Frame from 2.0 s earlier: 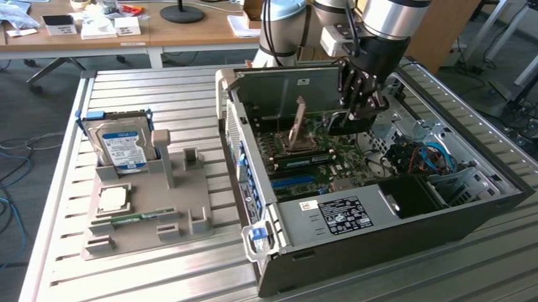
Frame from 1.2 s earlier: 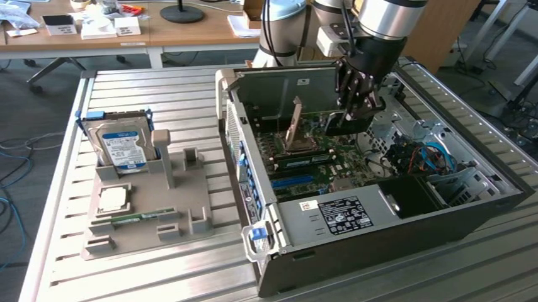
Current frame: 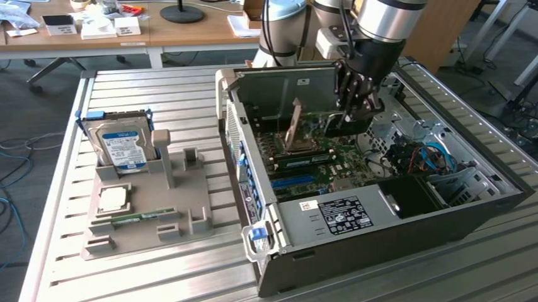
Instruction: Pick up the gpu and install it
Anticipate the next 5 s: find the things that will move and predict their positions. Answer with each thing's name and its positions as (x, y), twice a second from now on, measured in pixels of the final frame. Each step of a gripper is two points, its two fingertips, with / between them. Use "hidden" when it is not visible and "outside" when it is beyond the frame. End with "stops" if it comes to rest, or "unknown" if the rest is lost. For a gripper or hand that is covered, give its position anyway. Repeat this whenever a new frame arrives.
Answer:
graphics card with metal bracket: (328, 127) (327, 130) (326, 133) (326, 136) (324, 138) (322, 139) (320, 141) (319, 142) stops
gripper: (339, 121)/(343, 127) (338, 123)/(342, 130) (338, 126)/(341, 133) (338, 130)/(342, 136) (336, 131)/(339, 138) (334, 134)/(337, 141) (331, 136)/(335, 143) stops

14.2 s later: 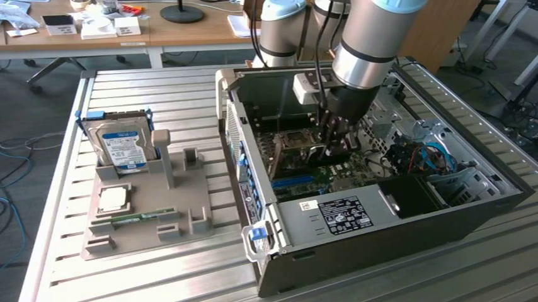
graphics card with metal bracket: (308, 157) (306, 157) (304, 158) (303, 159) (301, 159) (300, 161) (299, 163) (299, 164) stops
gripper: (322, 152)/(325, 159) (319, 153)/(322, 160) (318, 154)/(321, 160) (318, 155)/(321, 162) (315, 156)/(318, 163) (314, 158)/(317, 165) (313, 160)/(316, 167) stops

